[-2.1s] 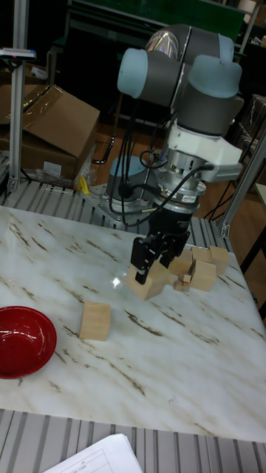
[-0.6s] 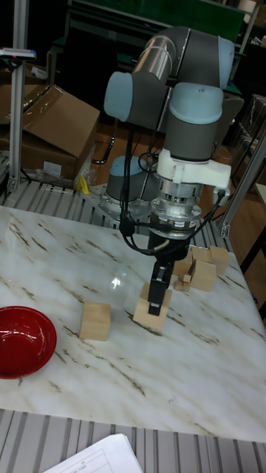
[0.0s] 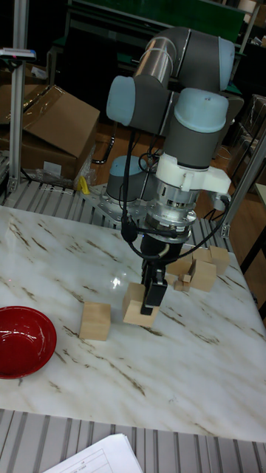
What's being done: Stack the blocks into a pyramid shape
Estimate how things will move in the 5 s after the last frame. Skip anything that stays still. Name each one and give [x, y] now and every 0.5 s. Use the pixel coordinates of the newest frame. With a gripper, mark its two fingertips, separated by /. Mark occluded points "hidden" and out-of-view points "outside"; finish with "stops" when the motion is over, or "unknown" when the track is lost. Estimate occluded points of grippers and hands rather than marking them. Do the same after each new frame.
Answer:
large light wooden cube: [140, 304] [135, 305] [130, 306] [129, 305] [131, 304] [132, 302] [132, 301] [133, 300] [132, 302] [132, 305] [131, 306]
black two-finger gripper: [146, 313]/[144, 292] [141, 315]/[139, 293] [136, 316]/[134, 294] [135, 315]/[133, 293] [136, 314]/[135, 292] [136, 312]/[136, 291] [136, 311]/[137, 290] [136, 310]/[138, 289] [136, 313]/[137, 292] [136, 316]/[137, 294] [135, 318]/[136, 296]

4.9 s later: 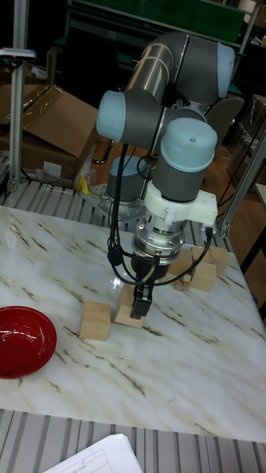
large light wooden cube: [131, 306] [129, 308] [128, 311] [126, 313] [125, 315] [125, 317] [124, 319] [122, 320] [122, 321] stops
black two-finger gripper: [136, 318]/[137, 296] [133, 320]/[135, 298] [131, 322]/[133, 301] [130, 325]/[131, 303] [130, 327]/[130, 305] [129, 329]/[130, 307] [127, 330]/[128, 308] [125, 332]/[127, 310] [124, 333]/[126, 311] [124, 333]/[126, 311] [123, 335]/[126, 313]

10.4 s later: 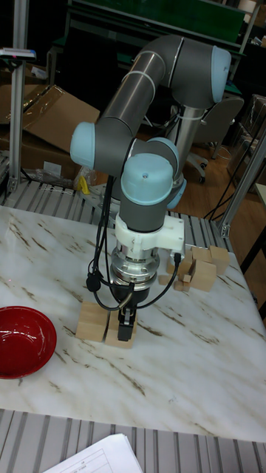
black two-finger gripper: [123, 340]/[126, 317] [122, 339]/[125, 316] [121, 337]/[124, 315] [122, 337]/[125, 315] [123, 338]/[125, 314] [121, 342]/[125, 311] [125, 340]/[129, 309] [130, 338]/[133, 308] [138, 335]/[141, 306] [144, 333]/[147, 304] [142, 334]/[145, 305]

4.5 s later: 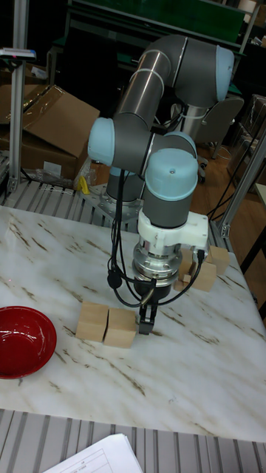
black two-finger gripper: [144, 333]/[147, 304] [142, 334]/[145, 305] [142, 334]/[146, 305] [146, 331]/[150, 302] [150, 326]/[155, 298] [154, 309]/[164, 284] [150, 297]/[160, 273] [146, 297]/[157, 273] [142, 302]/[152, 278] [144, 300]/[152, 275] [149, 293]/[156, 269]

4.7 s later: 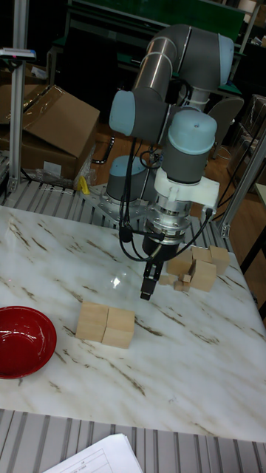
black two-finger gripper: [145, 299]/[152, 274] [151, 289]/[160, 266] [158, 280]/[167, 258] [164, 272]/[175, 251] [174, 269]/[182, 249] [183, 266]/[189, 247] [189, 265]/[194, 246] [193, 270]/[195, 250] [190, 271]/[191, 251] [185, 271]/[187, 251] [183, 268]/[185, 248]

